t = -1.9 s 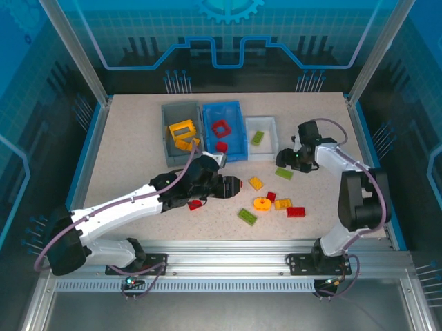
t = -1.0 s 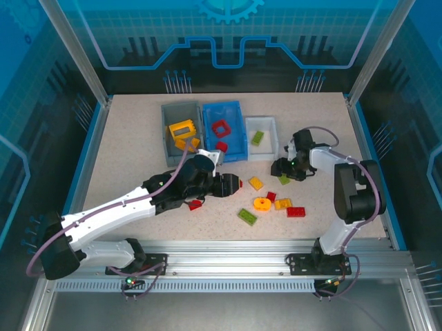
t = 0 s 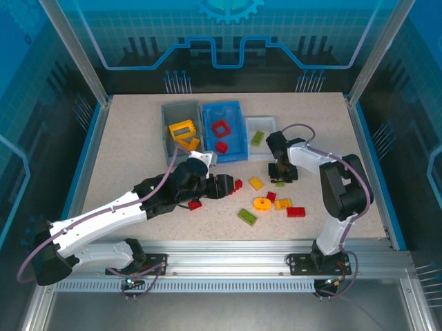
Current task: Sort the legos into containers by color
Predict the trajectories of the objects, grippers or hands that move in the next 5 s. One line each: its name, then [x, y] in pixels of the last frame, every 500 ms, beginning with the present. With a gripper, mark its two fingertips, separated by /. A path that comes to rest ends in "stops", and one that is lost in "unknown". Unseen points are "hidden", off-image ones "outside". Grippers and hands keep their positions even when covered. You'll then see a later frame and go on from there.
green rectangular lego brick: [280, 180] hidden hidden [267, 142] stops
robot's left gripper: [220, 181]/[233, 182] [221, 151]/[235, 150] [225, 146]/[239, 145] [224, 148]/[238, 147] [206, 163]/[220, 161] [226, 195]/[240, 195] [250, 189]/[265, 183] [248, 188]/[260, 179] [250, 188]/[259, 181] [246, 184]/[252, 179] [188, 141]/[195, 137]
robot's right gripper: [277, 181]/[283, 181] [263, 143]/[269, 143] [261, 135]/[266, 136] [257, 136]/[267, 138] [257, 126]/[267, 128] [259, 191]/[272, 188] [273, 191]/[288, 187] [280, 184]/[298, 178] [280, 183]/[298, 177] [280, 183]/[297, 178] [239, 185]/[254, 176]

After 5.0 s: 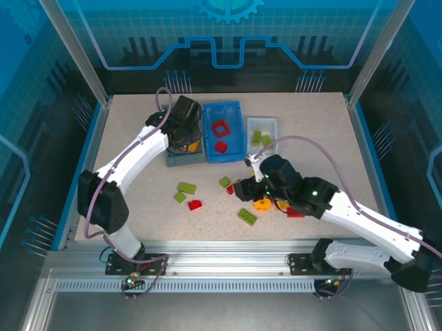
long green lego brick: [247, 217] [247, 217] [247, 217] [247, 217] [247, 217] [248, 215] [248, 212] [253, 188] [259, 151] [259, 144] [256, 145]
robot's left gripper: [186, 141]/[193, 137] [174, 143]/[181, 143] [171, 146]/[181, 146] [168, 132]/[180, 131] [178, 166]/[190, 165] [183, 188]/[193, 187] [184, 189]/[194, 187] [201, 165]/[211, 162] [221, 145]/[231, 143] [223, 144]/[233, 142] [223, 150]/[233, 148]
robot's right gripper: [237, 184]/[251, 176] [209, 168]/[224, 163] [214, 165]/[229, 161] [229, 166]/[244, 164] [231, 203]/[247, 198] [238, 217]/[252, 209] [242, 217]/[249, 212] [254, 153]/[261, 152] [258, 141]/[264, 142] [254, 143]/[264, 144] [258, 131]/[267, 132]

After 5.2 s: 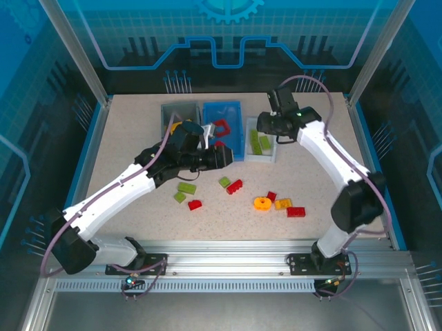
round yellow lego piece: [262, 203] [262, 203] hidden hidden hidden hidden [231, 152] hidden [179, 147] stops
small red square lego brick: [271, 197] [271, 197] [271, 197] hidden [290, 191] stops
robot's left gripper: [222, 159]/[232, 157] [222, 187]/[233, 189] [260, 196]/[269, 210] [266, 197]/[271, 212] [265, 198]/[269, 211] [261, 200]/[265, 209] [212, 146]/[221, 150] [177, 139]/[186, 140] [169, 142]/[181, 144] [168, 132]/[182, 132] [222, 160]/[237, 167]
robot's right gripper: [262, 125]/[272, 126] [265, 182]/[277, 181] [293, 208]/[310, 212] [295, 207]/[313, 211] [294, 206]/[312, 210] [293, 205]/[310, 209] [264, 194]/[278, 192] [230, 169]/[243, 167] [222, 164]/[235, 162] [242, 162]/[254, 162] [292, 193]/[304, 204]

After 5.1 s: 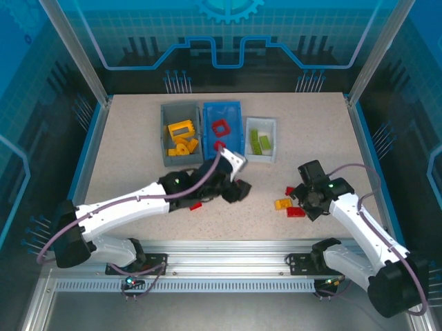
long red lego brick: [296, 212] [296, 212] [296, 212] [283, 186] [274, 168] hidden [230, 142] stops
robot's left gripper: [234, 176]/[247, 185] [247, 191]/[259, 202] [252, 191]/[263, 203] [249, 182]/[261, 194] [192, 134]/[208, 135] [176, 137]/[190, 132] [177, 144]/[191, 139] [175, 152]/[188, 147] [169, 171]/[183, 168] [241, 194]/[253, 202] [277, 197]/[285, 212]
robot's right gripper: [296, 197]/[307, 211] [297, 199]/[303, 215] [295, 206]/[299, 218] [302, 203]/[304, 210] [229, 139]/[237, 140] [223, 135]/[229, 133] [222, 137]/[232, 134] [219, 118]/[232, 116] [232, 154]/[246, 149] [282, 181]/[298, 182] [311, 180]/[332, 188]

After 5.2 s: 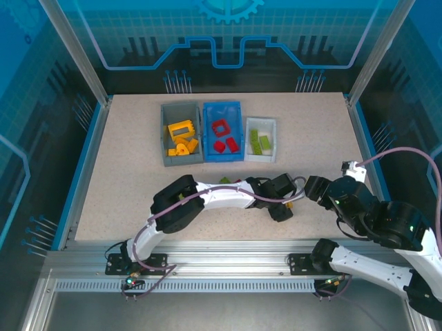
yellow rectangular lego brick: [283, 203] hidden hidden hidden [175, 143] [174, 143] hidden [173, 142] [173, 142] [173, 142] hidden
robot's left gripper: [278, 196]/[286, 213] [284, 200]/[287, 208] [255, 182]/[260, 188] [184, 139]/[192, 140] [175, 139]/[182, 139] [168, 138]/[181, 139] [175, 127]/[190, 127] [230, 174]/[244, 180] [233, 189]/[247, 195] [220, 180]/[235, 185] [175, 154]/[192, 151]
robot's right gripper: [311, 180]/[332, 188] [310, 182]/[330, 189] [293, 178]/[313, 182] [239, 176]/[257, 173] [214, 163]/[231, 161] [211, 162]/[227, 160] [252, 157]/[268, 162] [284, 178]/[300, 187] [283, 189]/[297, 193] [278, 186]/[285, 187] [217, 146]/[224, 146]

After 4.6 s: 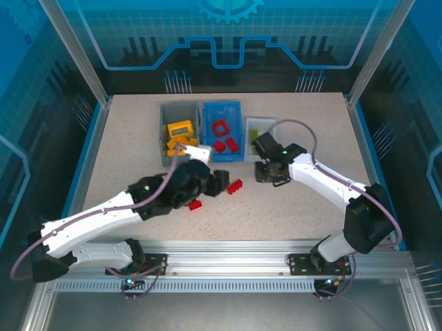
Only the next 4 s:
green rectangular lego brick: hidden [187, 188] [187, 188] [187, 188] [187, 188] hidden hidden [243, 130] [262, 139]
robot's left gripper: [209, 170]/[226, 173] [174, 155]/[190, 152] [176, 157]/[192, 154] [170, 166]/[186, 163] [141, 196]/[157, 190] [139, 197]/[155, 191] [142, 195]/[158, 189] [182, 174]/[196, 171] [230, 158]/[245, 160]
robot's right gripper: [262, 176]/[269, 176] [214, 146]/[220, 146] [211, 149]/[223, 149] [213, 148]/[227, 145] [189, 193]/[200, 180] [187, 193]/[195, 182] [191, 191]/[195, 185] [242, 141]/[249, 139] [258, 137]/[264, 137]

